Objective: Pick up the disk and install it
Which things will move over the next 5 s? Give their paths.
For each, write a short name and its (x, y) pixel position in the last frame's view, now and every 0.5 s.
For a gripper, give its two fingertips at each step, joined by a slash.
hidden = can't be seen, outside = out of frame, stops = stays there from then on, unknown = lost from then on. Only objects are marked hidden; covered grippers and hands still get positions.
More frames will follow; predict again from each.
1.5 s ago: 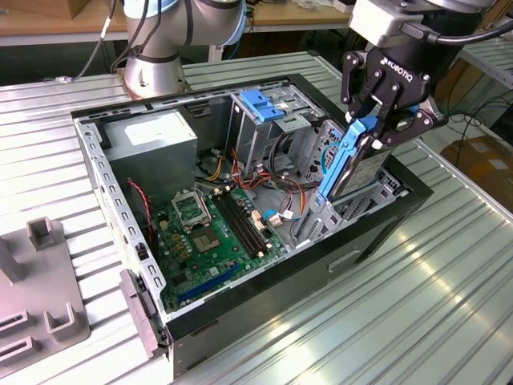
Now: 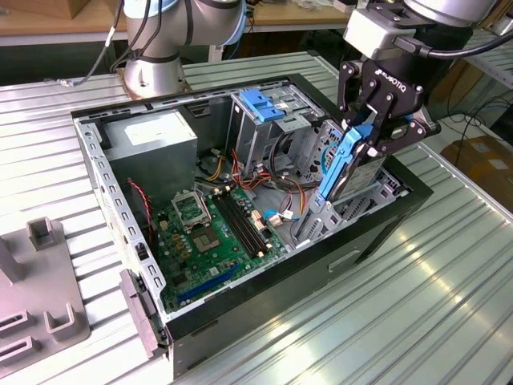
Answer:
hard disk in blue caddy: (358, 164) (336, 201) (332, 209) stops
gripper: (346, 147)/(359, 161) (345, 144)/(362, 162) (346, 146)/(361, 162) (354, 157)/(355, 158) (362, 160)/(362, 160) (363, 161)/(363, 161) (363, 161)/(363, 161) (363, 161)/(364, 161) (366, 160)/(366, 160) (368, 159)/(369, 159) (372, 158)/(372, 158)

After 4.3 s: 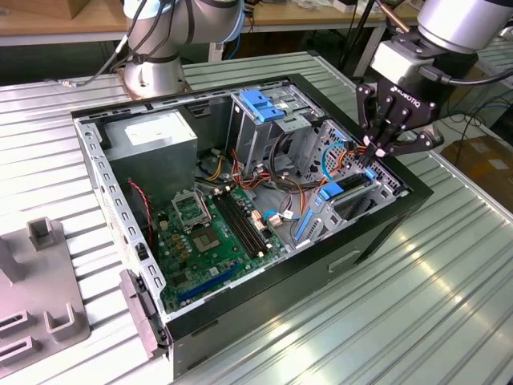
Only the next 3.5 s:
gripper: (368, 159)/(368, 160) (369, 159)/(369, 159) (377, 156)/(378, 156) (382, 153)/(382, 153) (384, 151)/(384, 151) (385, 151)/(385, 151) (386, 150)/(386, 151) (389, 150)/(389, 150)

